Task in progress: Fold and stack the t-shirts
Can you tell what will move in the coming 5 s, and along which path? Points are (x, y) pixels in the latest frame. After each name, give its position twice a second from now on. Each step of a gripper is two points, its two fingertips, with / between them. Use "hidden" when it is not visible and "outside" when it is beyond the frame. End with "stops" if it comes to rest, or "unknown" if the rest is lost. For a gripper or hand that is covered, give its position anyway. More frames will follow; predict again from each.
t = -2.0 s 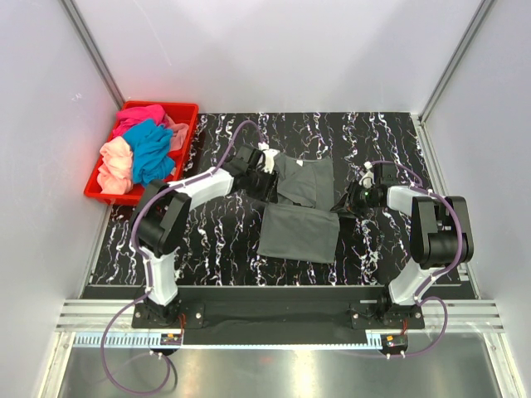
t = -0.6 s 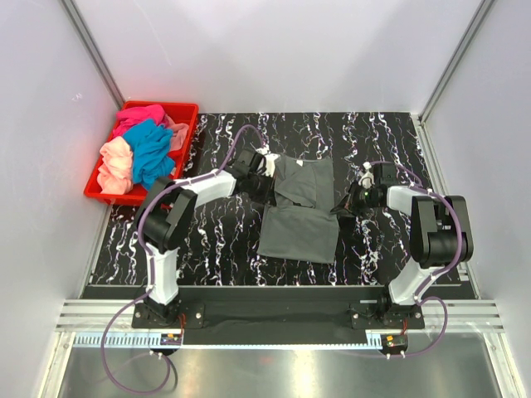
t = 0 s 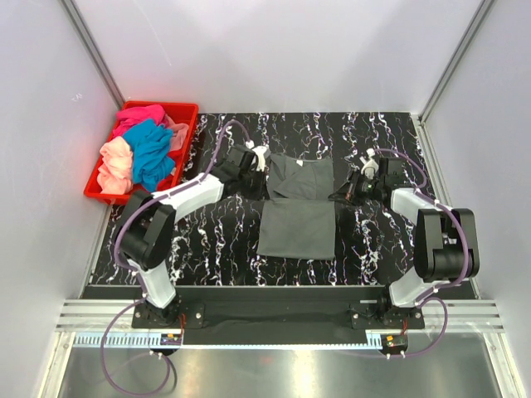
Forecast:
robot's left gripper: (268, 197)/(268, 197) (268, 201)/(268, 201) (258, 196)/(273, 199) (260, 213)/(273, 214) (257, 237)/(269, 237) (256, 233)/(269, 234) (248, 229)/(265, 232) (249, 241)/(266, 242) (257, 241)/(258, 241) (257, 242)/(261, 242) (253, 243)/(265, 242)
robot's right gripper: (330, 198)/(330, 198) (328, 204)/(328, 204) (334, 201)/(342, 206) (324, 223)/(325, 223) (327, 246)/(328, 246) (331, 252)/(331, 252) (330, 238)/(338, 244) (329, 252)/(340, 261) (327, 253)/(336, 263) stops

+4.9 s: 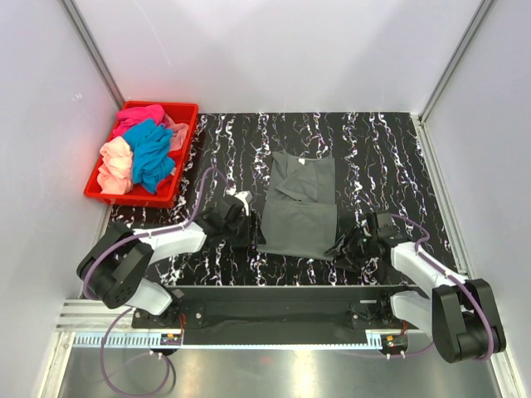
dark grey t-shirt: (300, 208) (300, 208) (300, 208) (300, 208) (298, 211) (296, 214) (295, 218) stops
robot's left gripper: (253, 243)/(265, 242) (258, 243)/(266, 242) (252, 248)/(264, 247) (262, 246)/(267, 245) (260, 249)/(260, 249) (249, 261)/(255, 260) (248, 268)/(263, 265) (269, 272)/(279, 269) (256, 273)/(269, 269) (262, 271)/(272, 268) (257, 270)/(257, 270)
robot's right gripper: (326, 254)/(334, 264) (330, 259)/(331, 260) (330, 260)/(330, 260) (331, 260)/(331, 260) (332, 261)/(332, 261) (335, 252)/(335, 252) (334, 258)/(334, 258) stops

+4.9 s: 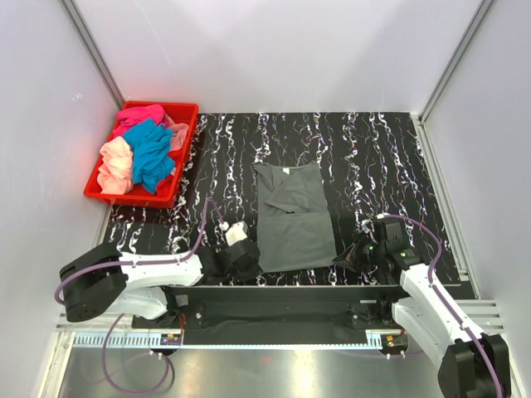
dark grey t-shirt: (294, 220) (292, 214) (291, 207) (289, 198) (288, 187) (291, 180) (292, 179) stops
robot's left gripper: (260, 270)/(260, 270) (257, 266)/(257, 266) (254, 237)/(254, 237) (251, 192)/(251, 192) (254, 158)/(255, 158) (252, 147)/(266, 144) (260, 143)/(275, 142) (266, 156)/(280, 155) (250, 141)/(266, 139) (224, 155)/(242, 158) (221, 194)/(238, 197)
robot's right gripper: (335, 261)/(335, 261) (336, 252)/(336, 252) (338, 226)/(338, 226) (327, 180)/(327, 180) (326, 161)/(326, 161) (325, 153)/(330, 155) (328, 152)/(329, 153) (318, 169)/(322, 173) (328, 153)/(336, 159) (324, 170)/(338, 176) (322, 175)/(334, 179)

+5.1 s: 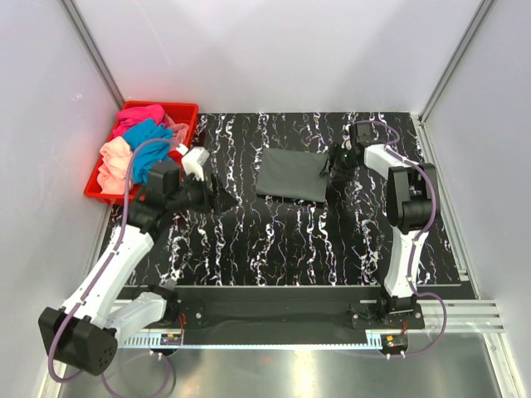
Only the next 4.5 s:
dark grey t-shirt: (293, 175) (293, 175) (301, 172) (334, 159) (368, 146) (386, 138) stops
robot's left gripper: (220, 198)/(237, 201) (222, 201)/(239, 205) (222, 202)/(239, 205) (224, 202)/(240, 206) (226, 203)/(242, 207) (228, 206)/(244, 209) (230, 206)/(245, 209) (222, 197)/(239, 203) (215, 174)/(237, 181) (208, 183)/(230, 191)
robot's right gripper: (321, 175)/(333, 180) (320, 176)/(322, 177) (330, 169)/(330, 169) (363, 157)/(363, 157) (399, 143)/(399, 143) (413, 136)/(413, 136) (409, 131)/(427, 140) (414, 98)/(437, 115) (362, 155)/(382, 169) (354, 181)/(371, 191)

